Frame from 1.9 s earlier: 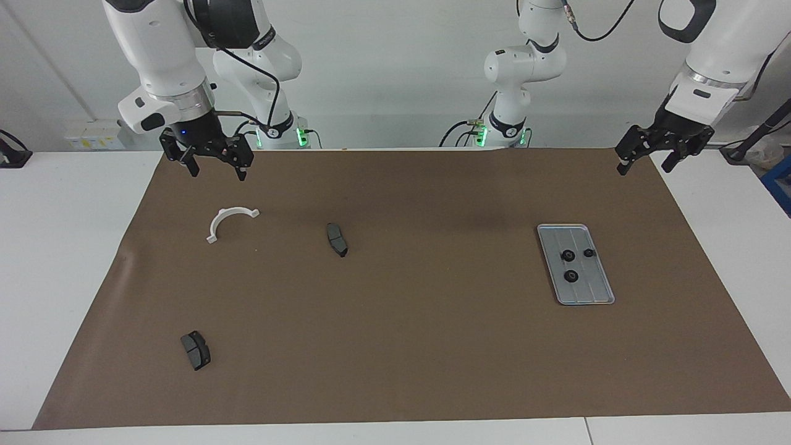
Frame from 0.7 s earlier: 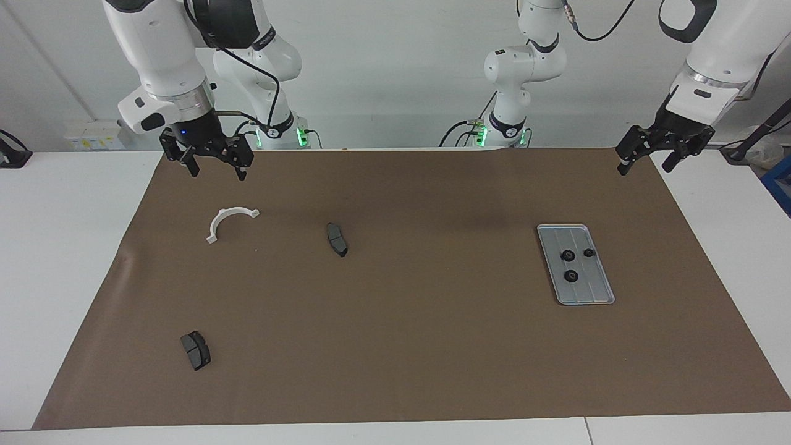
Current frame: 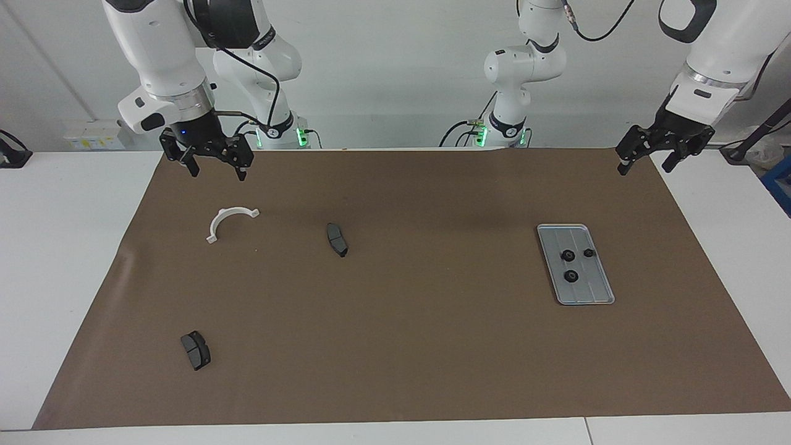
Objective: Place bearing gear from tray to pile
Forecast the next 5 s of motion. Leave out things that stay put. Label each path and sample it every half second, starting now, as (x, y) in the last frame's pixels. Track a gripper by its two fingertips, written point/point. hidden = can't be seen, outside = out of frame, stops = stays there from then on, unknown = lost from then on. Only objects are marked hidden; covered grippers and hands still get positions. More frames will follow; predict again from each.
robot's left gripper: (625, 171)/(666, 168) (626, 171)/(667, 168) (627, 172)/(668, 169) (614, 203)/(653, 200) (591, 236)/(625, 233) (570, 255)/(597, 252) (564, 262)/(587, 259) (563, 273)/(584, 269) (564, 282)/(585, 278) stops

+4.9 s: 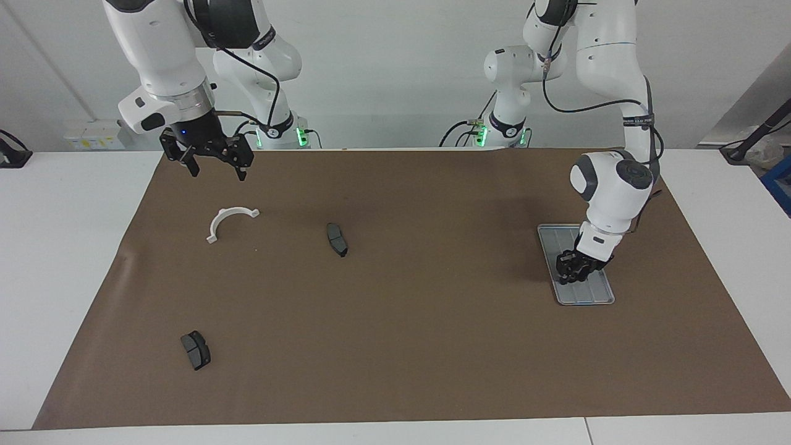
black bearing gear: (571, 276) (570, 277) (571, 277) (541, 274) (483, 265) (441, 255) (426, 256) stops
robot's left gripper: (565, 283)/(582, 280) (568, 283)/(580, 280) (568, 282)/(580, 280) (556, 280)/(567, 276) (480, 271)/(490, 266) (436, 257)/(447, 253) (419, 256)/(439, 249) (460, 263)/(489, 250) (561, 248)/(592, 240) (573, 240)/(598, 235) (568, 244)/(592, 239)
robot's right gripper: (198, 173)/(241, 177) (198, 173)/(241, 177) (198, 173)/(241, 177) (198, 173)/(241, 177) (198, 173)/(241, 177) (198, 173)/(241, 177) (200, 173)/(243, 177) (199, 176)/(243, 179) (228, 178)/(273, 180) (303, 206)/(344, 208) (361, 224)/(400, 226)

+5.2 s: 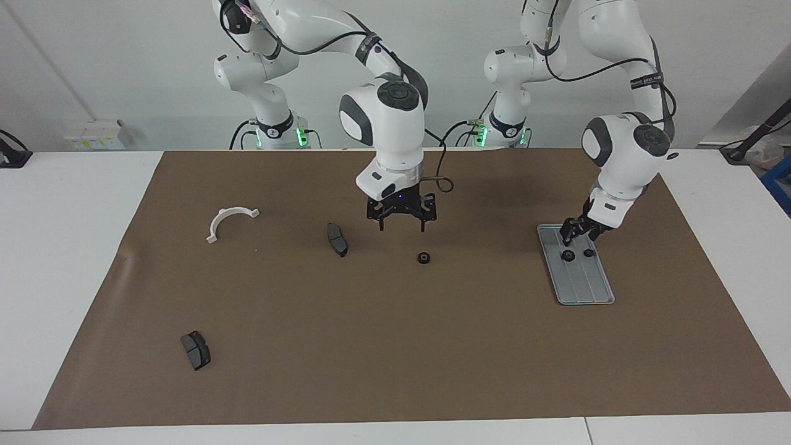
black bearing gear: (424, 257) (424, 257) (424, 257) (424, 257) (424, 257) (424, 257) (424, 257) (424, 257) (424, 257) (420, 259) (406, 266)
black bearing gear: (567, 256) (567, 256) (567, 256) (567, 256) (570, 256) (570, 256) (570, 256) (570, 256) (571, 255) (562, 254) (526, 253)
robot's left gripper: (568, 245)/(592, 239) (561, 251)/(581, 244) (553, 258)/(571, 252) (555, 259)/(573, 252) (562, 258)/(582, 251) (563, 258)/(581, 251) (562, 258)/(578, 252) (564, 258)/(574, 254) (568, 259)/(578, 256) (559, 258)/(570, 253) (523, 257)/(533, 252)
robot's right gripper: (382, 228)/(419, 229) (403, 248)/(437, 250) (411, 254)/(443, 254) (413, 256)/(439, 256) (413, 257)/(436, 257) (415, 260)/(433, 260) (417, 265)/(431, 264) (417, 264)/(431, 263) (417, 260)/(430, 259) (417, 259)/(430, 259) (397, 271)/(410, 272)

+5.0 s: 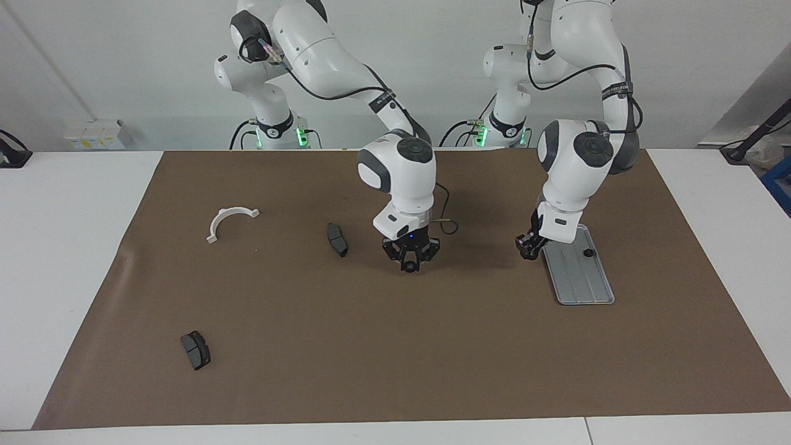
black bearing gear: (409, 266) (348, 271) (294, 258) (266, 260) (244, 265) (238, 268) stops
black bearing gear: (528, 253) (487, 248) (436, 253) (434, 261) stops
robot's left gripper: (525, 257)/(534, 252) (477, 251)/(487, 246) (433, 257)/(443, 252) (420, 259)/(442, 249) (481, 254)/(507, 239) (558, 244)/(585, 232) (582, 234)/(605, 227) (578, 243)/(598, 237) (575, 251)/(594, 245) stops
robot's right gripper: (399, 270)/(413, 271) (333, 270)/(347, 272) (289, 260)/(303, 261) (257, 262)/(270, 261) (236, 269)/(249, 268) (225, 271)/(244, 270) (235, 271)/(272, 268) (309, 255)/(347, 253) (373, 251)/(409, 250) (407, 253)/(441, 253) (419, 254)/(452, 252)

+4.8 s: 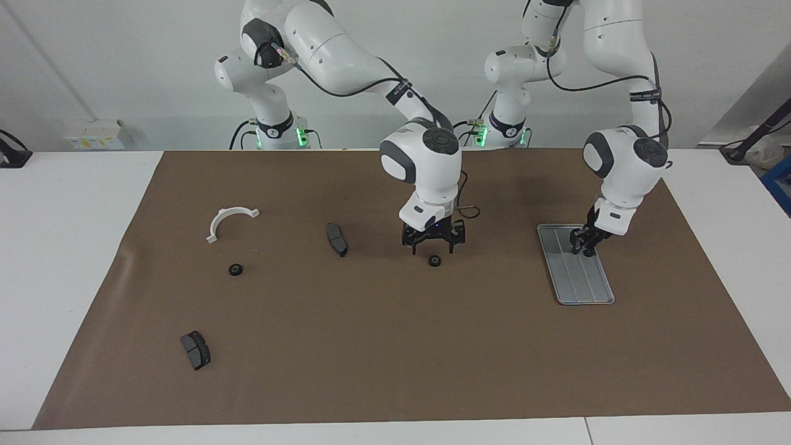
black bearing gear: (434, 261) (434, 261) (434, 261) (434, 261) (436, 261) (429, 265) (397, 269) (342, 264) (307, 258) (292, 254) (290, 253)
small black bearing gear: (588, 253) (588, 253) (585, 255) (584, 257) (570, 261) (545, 261) (513, 259) (463, 252) (440, 257) (435, 263) (435, 263)
robot's left gripper: (577, 253)/(591, 248) (579, 255)/(590, 251) (579, 255)/(587, 252) (580, 257)/(586, 255) (573, 262)/(579, 260) (536, 262)/(542, 259) (491, 257)/(496, 254) (438, 250)/(444, 248) (425, 257)/(443, 252) (457, 260)/(485, 248) (563, 240)/(592, 228)
robot's right gripper: (415, 253)/(449, 252) (422, 254)/(455, 252) (423, 259)/(452, 258) (424, 264)/(447, 262) (430, 265)/(442, 264) (422, 271)/(435, 271) (368, 271)/(381, 271) (313, 265)/(326, 266) (292, 262)/(305, 261) (284, 255)/(296, 255) (277, 252)/(306, 252)

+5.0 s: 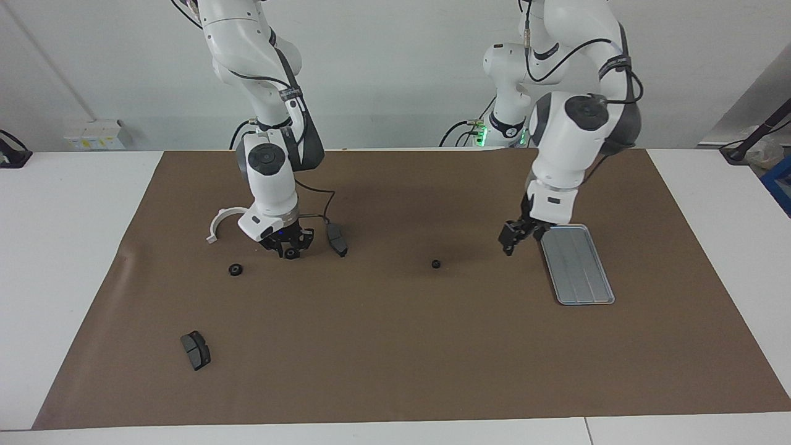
robot's left gripper: (559, 241)/(588, 229) (608, 196)/(640, 188) (611, 159)/(648, 153) (603, 163)/(641, 159) (601, 163)/(639, 159) (603, 163)/(640, 159) (607, 159)/(646, 155) (609, 158)/(647, 153) stops
robot's right gripper: (277, 253)/(305, 252) (303, 246)/(339, 244) (349, 245)/(385, 244) (391, 250)/(425, 250) (413, 260)/(444, 260) (418, 261)/(445, 260) (424, 262)/(444, 262) (428, 265)/(447, 265) stops

